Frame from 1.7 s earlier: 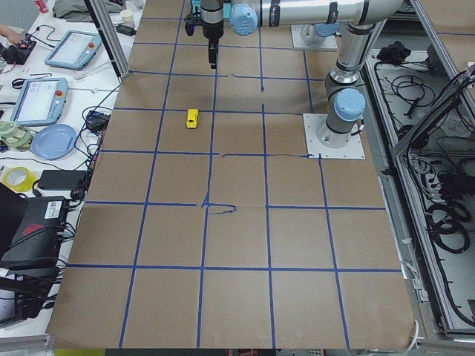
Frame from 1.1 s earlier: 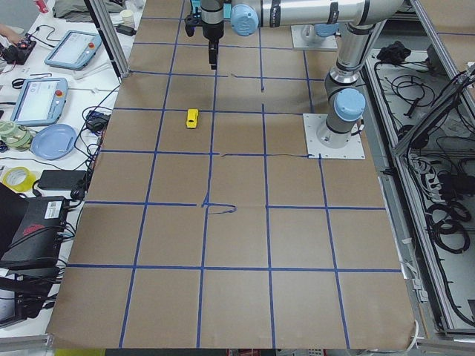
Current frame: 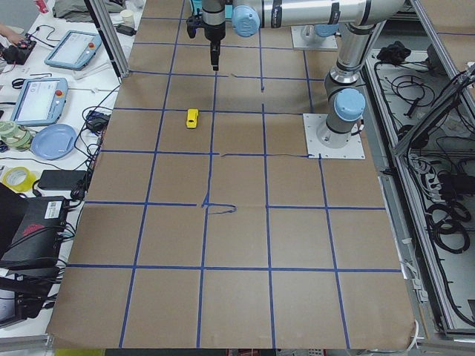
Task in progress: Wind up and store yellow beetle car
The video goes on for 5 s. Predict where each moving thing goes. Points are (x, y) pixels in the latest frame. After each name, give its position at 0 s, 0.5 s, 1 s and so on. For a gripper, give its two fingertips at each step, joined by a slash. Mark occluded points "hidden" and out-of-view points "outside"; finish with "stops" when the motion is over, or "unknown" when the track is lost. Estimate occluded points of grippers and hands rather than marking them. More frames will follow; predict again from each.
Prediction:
robot's left gripper: (216, 71)/(218, 56) (217, 70)/(218, 55) (216, 70)/(217, 55) (216, 70)/(217, 55) (216, 69)/(217, 54) (216, 70)/(214, 55) (214, 70)/(205, 56) (213, 77)/(197, 66) (211, 88)/(192, 83) (200, 102)/(181, 98) (199, 110)/(181, 108)

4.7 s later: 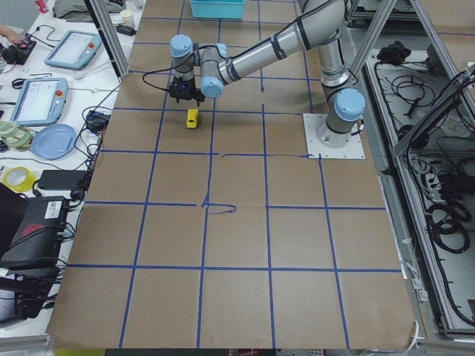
yellow beetle toy car: (192, 119) (192, 119) (192, 119) (192, 119) (191, 119) (190, 114) (190, 109) (189, 110) (189, 114) (188, 119) (187, 123)
robot's left gripper: (198, 105)/(180, 102) (200, 112)/(181, 110) (202, 115)/(184, 115) (202, 116)/(185, 116) (196, 117)/(188, 116) (193, 109)/(185, 108) (194, 103)/(186, 102) (195, 107)/(186, 106) (194, 112)/(186, 112) (193, 117)/(184, 116) (192, 120)/(183, 120)

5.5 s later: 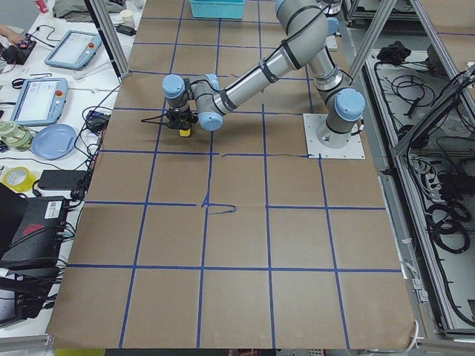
yellow beetle toy car: (186, 128) (186, 127) (188, 117) (191, 90) (195, 63) hidden hidden hidden (202, 22) stops
robot's left gripper: (191, 125)/(182, 125) (192, 126)/(183, 126) (194, 124)/(178, 123) (194, 116)/(175, 113) (191, 105)/(177, 94) (194, 79)/(187, 66) (205, 67)/(205, 53) (215, 62)/(216, 48) (226, 56)/(228, 40) (230, 59)/(233, 44) (232, 62)/(235, 46)
robot's right gripper: outside outside outside outside outside outside outside outside (210, 8)/outside (207, 16)/(205, 6) (213, 17)/(201, 10)

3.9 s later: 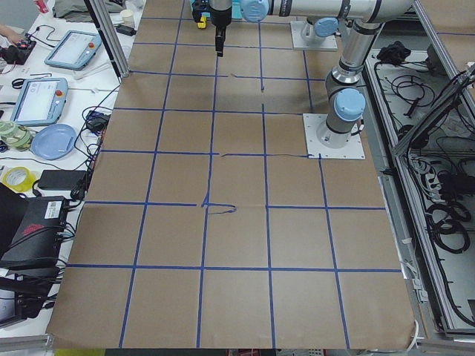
yellow beetle toy car: (202, 22) (202, 22) (202, 22) (202, 22) (202, 22) (202, 22) (202, 22) (202, 22) (202, 22) (200, 20) (198, 13)
robot's left gripper: (223, 56)/(225, 40) (229, 59)/(232, 44) (232, 61)/(235, 46) (228, 63)/(231, 48) (227, 64)/(230, 48) (229, 64)/(231, 49) (230, 66)/(232, 50) (229, 67)/(232, 52) (231, 70)/(236, 55) (232, 71)/(235, 56) (230, 68)/(230, 53)
robot's right gripper: (213, 3)/outside (207, 15)/(207, 5) (211, 17)/(202, 9) (212, 15)/(196, 11) (208, 12)/(193, 12) (208, 13)/(193, 14) (210, 15)/(196, 17) (211, 18)/(197, 20) (208, 21)/(198, 22) (204, 20)/(197, 20) (202, 14)/(195, 14)

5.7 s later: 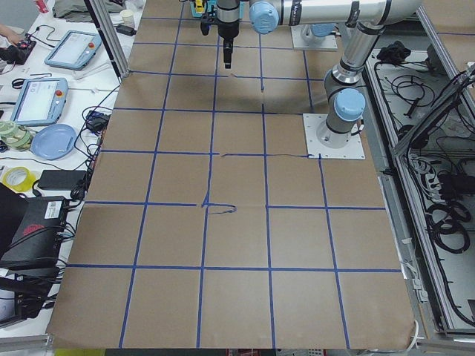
robot's right gripper: (204, 6)/(196, 6) outside outside outside outside outside (220, 0)/(213, 1) outside outside outside outside

